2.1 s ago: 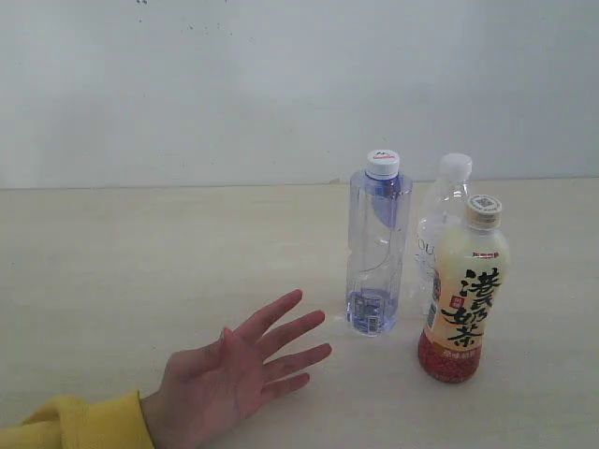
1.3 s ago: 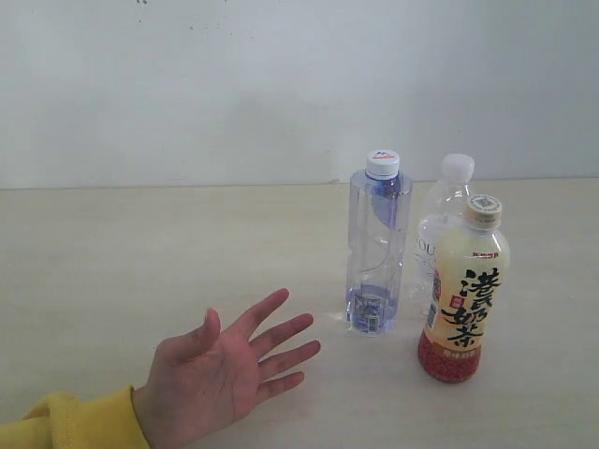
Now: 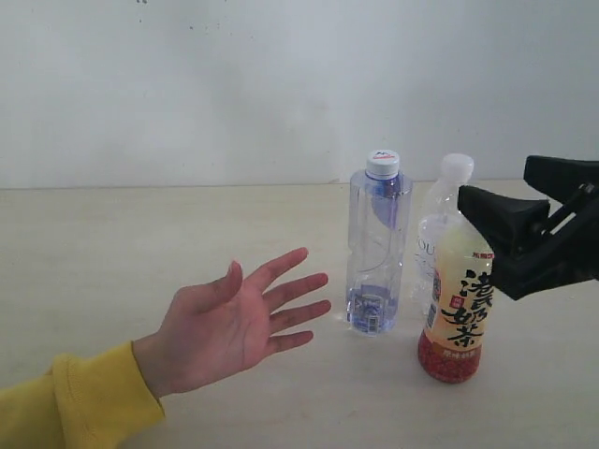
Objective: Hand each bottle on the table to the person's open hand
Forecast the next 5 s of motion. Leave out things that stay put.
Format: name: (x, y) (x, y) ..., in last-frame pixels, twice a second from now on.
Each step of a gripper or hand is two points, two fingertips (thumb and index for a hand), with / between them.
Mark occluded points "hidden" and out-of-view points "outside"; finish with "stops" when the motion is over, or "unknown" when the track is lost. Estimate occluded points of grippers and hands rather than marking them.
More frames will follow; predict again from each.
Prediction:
milk tea bottle: (464, 291) (464, 291) (450, 290) (374, 277) (291, 261) hidden hidden hidden hidden hidden hidden
person's hand: (235, 263)/(305, 252) (238, 269)/(309, 256) (240, 278)/(312, 257) (248, 314)/(299, 254) (258, 355)/(279, 251) outside outside outside (197, 363)/(221, 277) (307, 366)/(338, 272) (324, 376)/(366, 275)
robot's right gripper: (467, 193)/(531, 165) (439, 207)/(495, 182) (453, 199)/(483, 187) (325, 179)/(358, 156) (229, 143)/(262, 125) (213, 130)/(286, 98) (409, 38)/(482, 13) (475, 121)/(550, 101) (447, 180)/(512, 162) (434, 170)/(496, 155) (424, 169)/(480, 157)

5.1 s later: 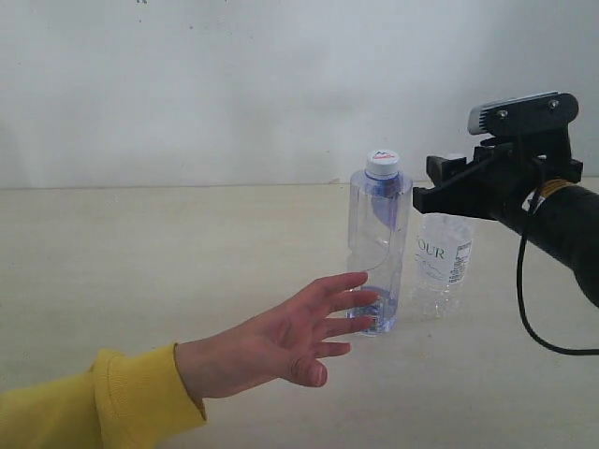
clear bottle with white label: (445, 238) (475, 225) (405, 240) (336, 255) (179, 276) (0, 295) hidden hidden hidden hidden hidden
tall blue-tinted bottle: (377, 245) (377, 245) (377, 245) (377, 245) (377, 245) (377, 245) (377, 245) (377, 245) (377, 245) (376, 243) (331, 237)
person's hand: (322, 378)/(366, 276) (315, 385)/(347, 255) (321, 369)/(346, 263) (326, 353)/(345, 271) (198, 349)/(200, 282) (21, 347)/(7, 295) outside outside (267, 344)/(250, 240) (319, 321)/(295, 216) (312, 305)/(287, 204)
robot's right gripper: (434, 166)/(478, 157) (464, 154)/(498, 148) (446, 154)/(487, 144) (296, 172)/(336, 154) (252, 160)/(325, 132) (380, 73)/(476, 43) (356, 142)/(437, 111) (360, 145)/(436, 125) (343, 169)/(412, 144) (359, 171)/(393, 159) (341, 128)/(378, 113)

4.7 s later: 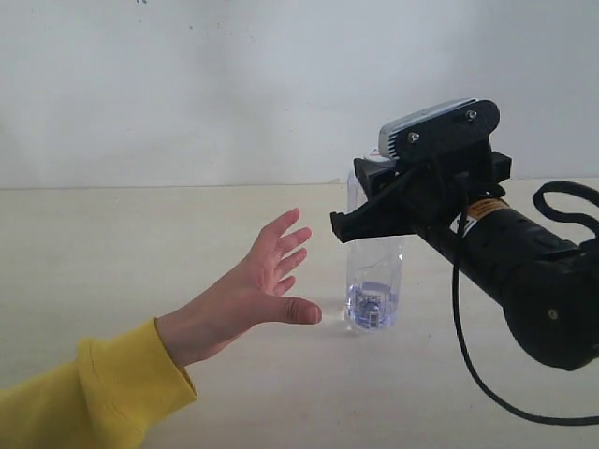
tall blue-tinted bottle: (375, 242) (296, 234) (261, 239) hidden hidden hidden hidden hidden hidden hidden hidden
person's hand: (319, 315)/(298, 211) (307, 296)/(279, 201) (305, 291)/(273, 229) outside outside outside outside outside outside outside outside
robot's right gripper: (360, 168)/(394, 155) (267, 150)/(306, 129) (230, 148)/(274, 128) (476, 9)/(479, 8) (545, 3)/(547, 3) (545, 3)/(547, 3) (590, 34)/(591, 34) outside outside outside outside

